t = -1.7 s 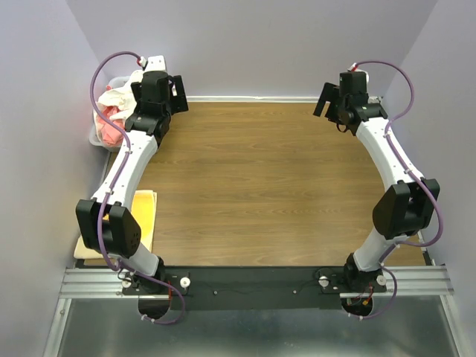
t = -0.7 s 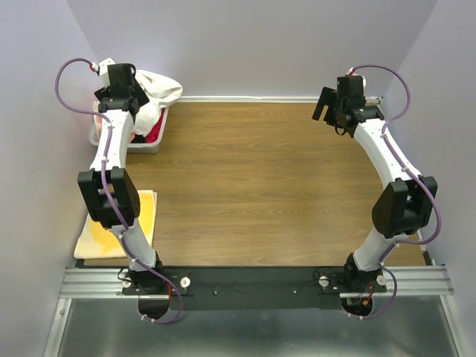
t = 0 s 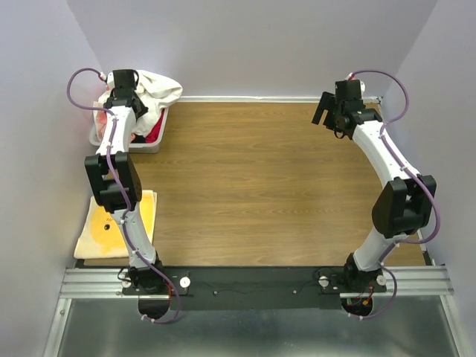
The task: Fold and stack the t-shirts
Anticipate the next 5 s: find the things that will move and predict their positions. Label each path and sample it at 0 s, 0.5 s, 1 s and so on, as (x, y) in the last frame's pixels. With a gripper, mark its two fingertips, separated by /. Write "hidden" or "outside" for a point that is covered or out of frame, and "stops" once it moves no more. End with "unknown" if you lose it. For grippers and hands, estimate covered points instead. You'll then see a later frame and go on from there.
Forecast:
white floral t-shirt: (145, 98) (147, 98) (158, 92) (220, 116) (268, 151) (284, 169) (282, 159) (277, 150) (262, 131) (247, 112) (243, 116)
robot's left gripper: (134, 116)/(139, 113) (140, 102)/(140, 102) (154, 37)/(154, 37) (260, 44)/(260, 44) (285, 80)/(285, 80) (272, 102)/(272, 102) (271, 77)/(271, 77) (269, 71)/(269, 71) (258, 74)/(258, 74) (214, 39)/(214, 39) (171, 26)/(171, 26)
robot's right gripper: (317, 121)/(340, 128) (316, 122)/(338, 129) (323, 97)/(346, 106) (338, 90)/(362, 101) (340, 105)/(363, 116) (330, 121)/(354, 129) (283, 138)/(306, 137) (274, 150)/(294, 146) (295, 142)/(295, 142) (289, 98)/(289, 98) (254, 100)/(254, 100)

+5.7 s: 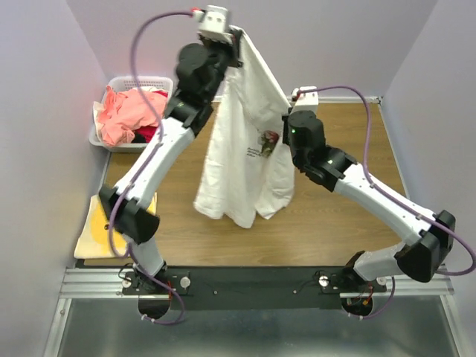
white floral t-shirt: (246, 144) (279, 173) (289, 181) (291, 181) (291, 181) (291, 181) (291, 181) (287, 178) (266, 170) (253, 165) (253, 163)
robot's left gripper: (239, 30)/(239, 30) (275, 110)/(279, 111) (246, 110)/(258, 113) (235, 161)/(246, 163) (234, 177)/(242, 178) (239, 175)/(247, 176) (242, 178)/(242, 178) (238, 165)/(238, 165) (196, 112)/(196, 112) (177, 106)/(177, 106) (163, 98)/(163, 98)
robot's right gripper: (292, 121)/(292, 121) (329, 155)/(329, 155) (351, 174)/(351, 174) (347, 181)/(347, 181) (344, 181)/(344, 181) (343, 182)/(343, 182) (343, 182)/(343, 182) (343, 182)/(343, 182) (342, 180)/(342, 180) (331, 177)/(334, 179) (333, 155)/(346, 163)

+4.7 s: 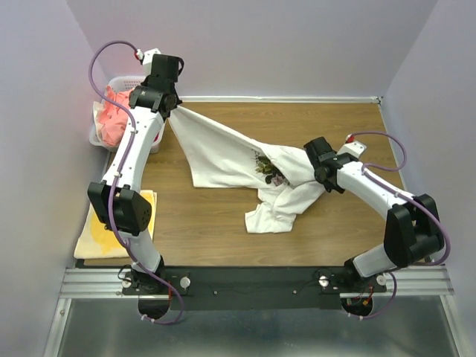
white floral t-shirt: (251, 165) (254, 162) (257, 169) (257, 170) (257, 171) (257, 172) (243, 148) (243, 126) (251, 105) (219, 124) (245, 193)
robot's left gripper: (165, 103)/(165, 103) (168, 101)/(168, 101) (182, 111)/(182, 111) (183, 117)/(183, 117) (184, 121)/(184, 121) (184, 126)/(184, 126) (169, 98)/(169, 98) (152, 61)/(152, 61) (104, 31)/(104, 31) (54, 19)/(54, 19) (183, 107)/(183, 107)
robot's right gripper: (332, 176)/(344, 184) (327, 147)/(347, 157) (293, 140)/(310, 146) (273, 157)/(289, 159) (258, 155)/(274, 152) (275, 153)/(275, 153) (304, 127)/(304, 127) (338, 88)/(338, 88) (389, 74)/(389, 74) (391, 66)/(391, 66) (324, 133)/(324, 133)

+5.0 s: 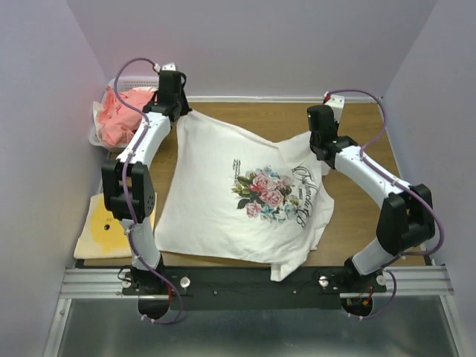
white floral t-shirt: (245, 193) (257, 188) (257, 189) (257, 189) (257, 189) (257, 189) (257, 189) (257, 190) (260, 189) (258, 188) (251, 172)
robot's left gripper: (183, 107)/(183, 107) (192, 124)/(192, 124) (192, 124)/(192, 124) (193, 128)/(193, 128) (192, 128)/(192, 128) (190, 128)/(190, 128) (190, 129)/(190, 129) (190, 129)/(190, 129) (187, 130)/(187, 130) (178, 128)/(178, 128) (174, 114)/(174, 114)
robot's right gripper: (324, 133)/(324, 133) (333, 139)/(349, 145) (310, 137)/(325, 142) (295, 152)/(304, 155) (296, 157)/(304, 159) (299, 151)/(306, 153) (294, 153)/(303, 155) (302, 157)/(304, 157) (309, 151)/(309, 151) (318, 140)/(318, 140) (324, 130)/(324, 130)

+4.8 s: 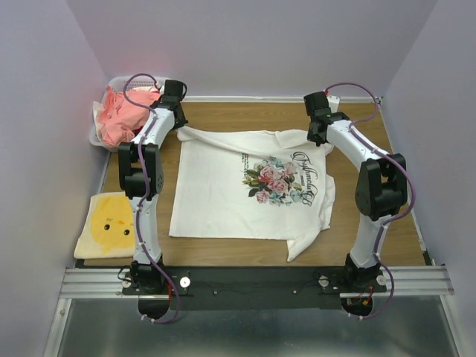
white floral t-shirt: (254, 187) (246, 150) (255, 116) (276, 105) (274, 110) (261, 109) (281, 75) (288, 97) (272, 133) (259, 190) (264, 185)
robot's left gripper: (176, 127)/(176, 127) (169, 81)/(169, 81) (156, 27)/(156, 27) (143, 30)/(143, 30) (128, 39)/(128, 39) (146, 8)/(146, 8) (139, 8)/(139, 8) (102, 25)/(102, 25) outside (175, 84)/(175, 84) (197, 100)/(197, 100)
robot's right gripper: (320, 140)/(320, 140) (343, 95)/(343, 95) (377, 47)/(377, 47) (427, 12)/(427, 12) outside outside outside outside outside (343, 74)/(343, 74) (332, 99)/(332, 99)

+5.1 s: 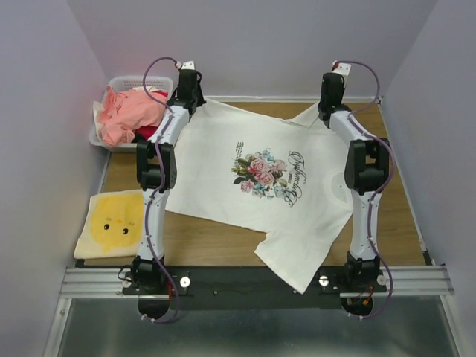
white floral t-shirt: (266, 181) (265, 180) (265, 179) (264, 182) (263, 187) (263, 192) stops
robot's left gripper: (197, 99)/(197, 99) (196, 93)/(196, 93) (190, 97)/(190, 97) (185, 107)/(185, 107) (182, 117)/(182, 117) (183, 137)/(183, 137) (182, 139)/(182, 139) (181, 143)/(181, 143) (181, 144)/(181, 144) (171, 143)/(174, 141) (167, 148)/(176, 145)
robot's right gripper: (332, 97)/(332, 97) (334, 96)/(334, 96) (344, 99)/(344, 99) (348, 122)/(348, 122) (350, 142)/(350, 142) (347, 158)/(347, 158) (344, 175)/(344, 175) (342, 181)/(342, 181) stops

